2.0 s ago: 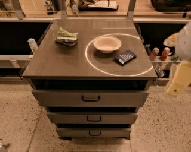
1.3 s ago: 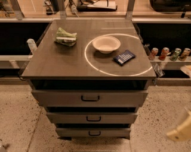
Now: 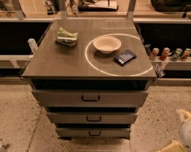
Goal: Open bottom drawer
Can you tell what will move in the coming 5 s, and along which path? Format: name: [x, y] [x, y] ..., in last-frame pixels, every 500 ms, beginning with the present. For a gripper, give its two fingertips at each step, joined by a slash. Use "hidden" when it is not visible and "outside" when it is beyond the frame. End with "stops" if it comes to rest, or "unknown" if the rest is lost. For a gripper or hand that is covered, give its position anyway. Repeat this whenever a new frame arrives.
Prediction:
robot gripper with yellow fingers: [153, 151]/[176, 111] [148, 146]/[166, 115] [142, 140]/[156, 119] [139, 134]/[147, 121] [142, 125]/[143, 121] [139, 113]/[140, 111] [137, 116]/[138, 114] [134, 122]/[136, 120] [132, 131]/[133, 129] [129, 136]/[130, 134] [127, 139]/[129, 137]

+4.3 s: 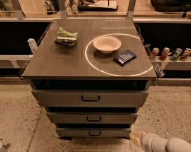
robot gripper with yellow fingers: [130, 135]/[130, 133] [128, 138]/[129, 136] [125, 141]/[126, 140] [122, 143]/[123, 142] [120, 142]/[122, 140] [119, 140]/[120, 138] [118, 135]/[120, 134] [119, 132]/[120, 130] [118, 131]/[120, 130] [115, 128]/[117, 126] [115, 128]/[116, 126]

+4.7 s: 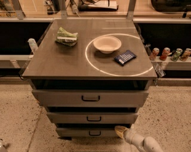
grey drawer with black handle: [94, 130] [94, 130] [94, 130] [94, 131] [94, 131] [93, 132] [93, 132] [93, 133] [93, 135] [93, 137] [93, 138]
robot gripper with yellow fingers: [115, 128]/[116, 126] [114, 127]/[116, 126] [114, 127]/[115, 125] [113, 126]/[114, 124] [112, 125]/[113, 123] [111, 126]/[112, 124] [111, 126]/[112, 125] [111, 128]/[113, 127] [112, 133]/[113, 131] [112, 136]/[113, 134] [112, 138]/[113, 136]

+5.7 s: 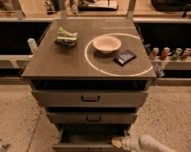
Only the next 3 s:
grey drawer with black handle: [93, 139] [93, 143] [93, 144] stops
robot gripper with yellow fingers: [112, 141]/[113, 139] [115, 148]/[115, 146] [118, 146]/[119, 144] [120, 141]/[122, 139] [122, 139]/[124, 137] [120, 141]/[126, 136] [118, 147]/[133, 136]

